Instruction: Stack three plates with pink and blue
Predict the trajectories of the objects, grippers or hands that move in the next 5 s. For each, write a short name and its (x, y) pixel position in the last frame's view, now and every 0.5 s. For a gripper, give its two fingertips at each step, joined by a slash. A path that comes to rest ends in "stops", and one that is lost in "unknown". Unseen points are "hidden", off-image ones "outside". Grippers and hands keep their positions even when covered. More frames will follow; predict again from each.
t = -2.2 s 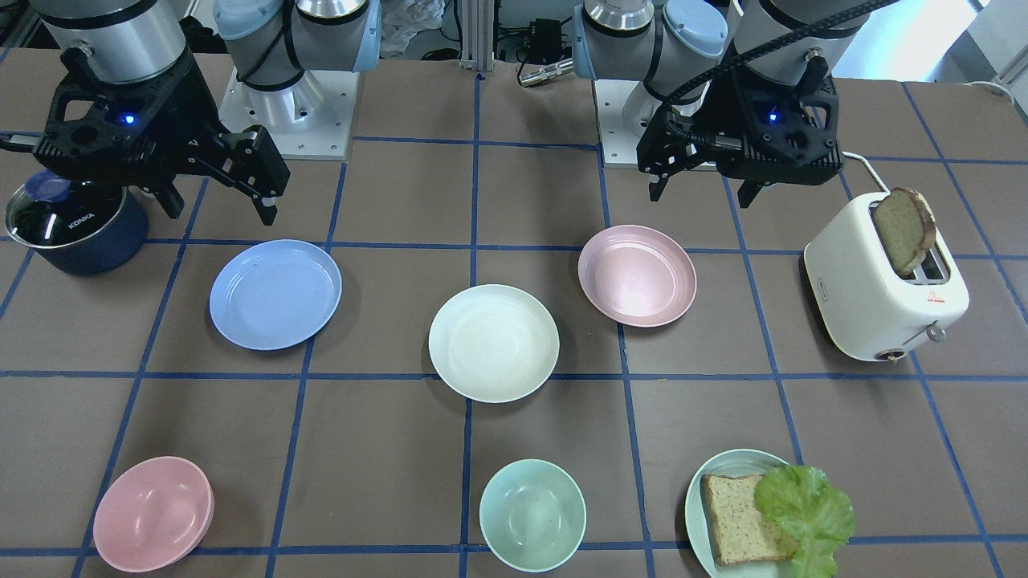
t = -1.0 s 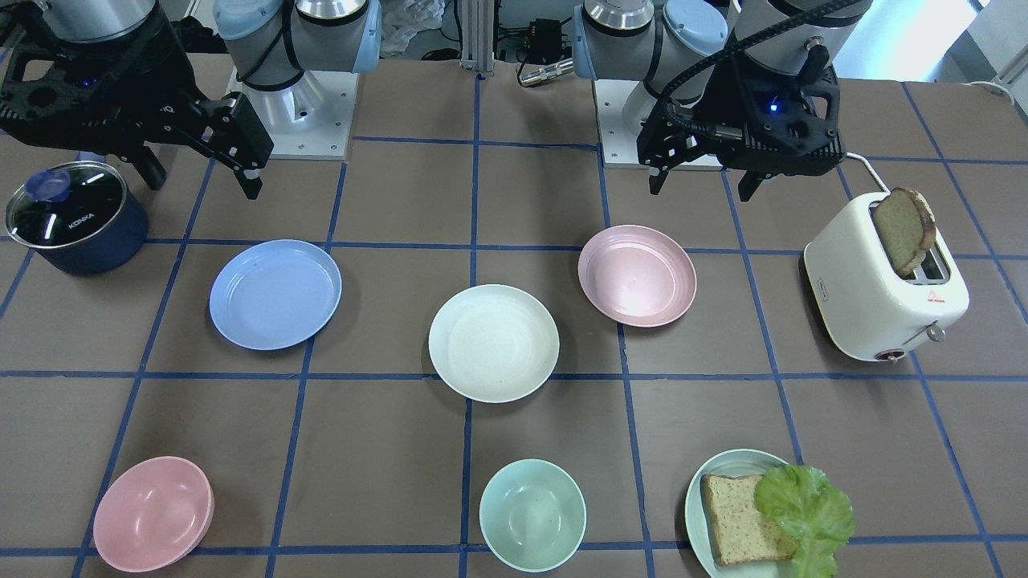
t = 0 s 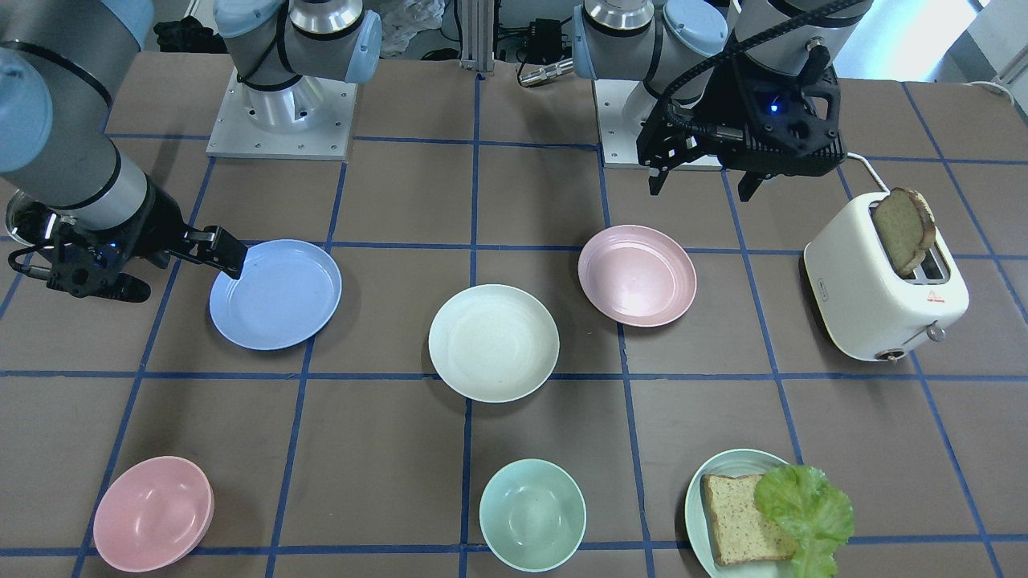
blue plate: (275, 294) (275, 294) (275, 294) (275, 294) (275, 294) (273, 297) (264, 301) (250, 304) (242, 306) (236, 307) (229, 311)
pink plate: (638, 275) (638, 275) (638, 275) (638, 275) (638, 275) (638, 275) (638, 275) (638, 275) (638, 279) (639, 286) (598, 296)
robot's left gripper: (738, 195)/(657, 190) (739, 193)/(657, 188) (738, 192)/(657, 187) (739, 191)/(657, 186) (730, 209)/(650, 202) (666, 266)/(600, 258) (629, 281)/(575, 275) (607, 269)/(559, 265) (582, 265)/(569, 263) (581, 270)/(579, 270) (562, 289)/(560, 289)
robot's right gripper: (237, 273)/(171, 263) (233, 286)/(174, 278) (235, 293)/(180, 285) (249, 289)/(202, 286) (237, 291)/(212, 290) (223, 291)/(219, 291) (210, 294)/(208, 294) (191, 295)/(189, 295) (182, 297)/(179, 297) (177, 297)/(175, 297) (155, 302)/(152, 302)

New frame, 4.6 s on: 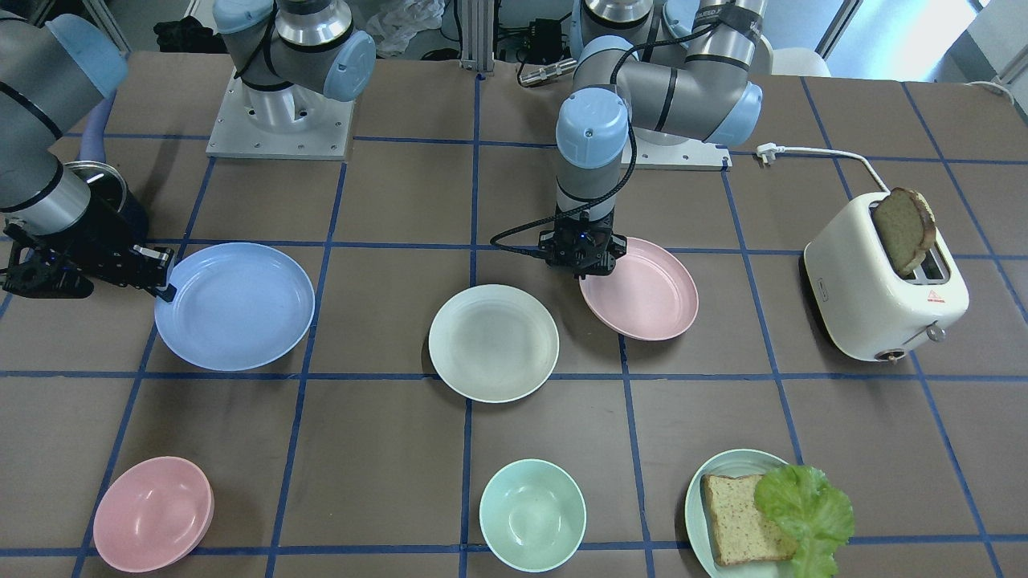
blue plate: (234, 307) (227, 312) (220, 317) (215, 321) (223, 323) (231, 324) (289, 324) (376, 328) (452, 341) (484, 343) (491, 344)
pink plate: (639, 287) (586, 298) (534, 309) (492, 320) (492, 328) (493, 336) stops
robot's left gripper: (581, 275)/(579, 274) (546, 292)/(543, 292) (444, 303)/(441, 303) (431, 310)/(429, 310) (435, 322)/(432, 322) (467, 333)/(425, 334) (553, 311)/(483, 308) (626, 238)/(548, 235) (686, 210)/(608, 214) (696, 199)/(618, 200) (703, 193)/(625, 195)
robot's right gripper: (173, 297)/(170, 297) (149, 304)/(146, 304) (147, 309)/(144, 309) (146, 313)/(142, 313) (150, 312)/(147, 313) (157, 312)/(154, 312) (219, 310)/(216, 310) (309, 307)/(306, 307) (399, 324)/(396, 323) (434, 324)/(431, 323) (429, 332)/(410, 328)

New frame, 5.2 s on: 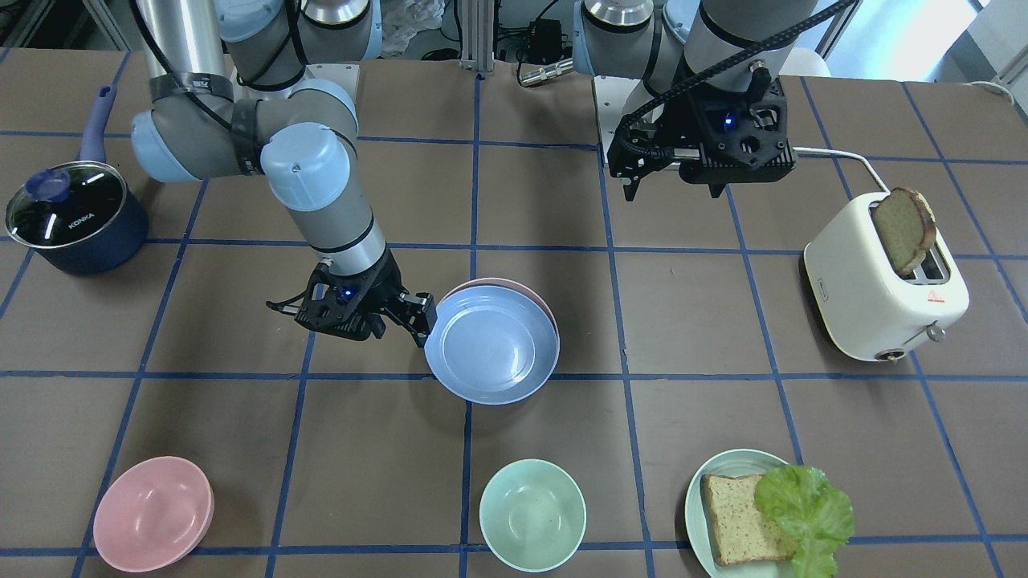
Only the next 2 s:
robot's right gripper: (418, 341)/(384, 333) (331, 362)/(263, 347) (255, 297)/(170, 293) (257, 228)/(169, 226) (262, 228)/(176, 227)

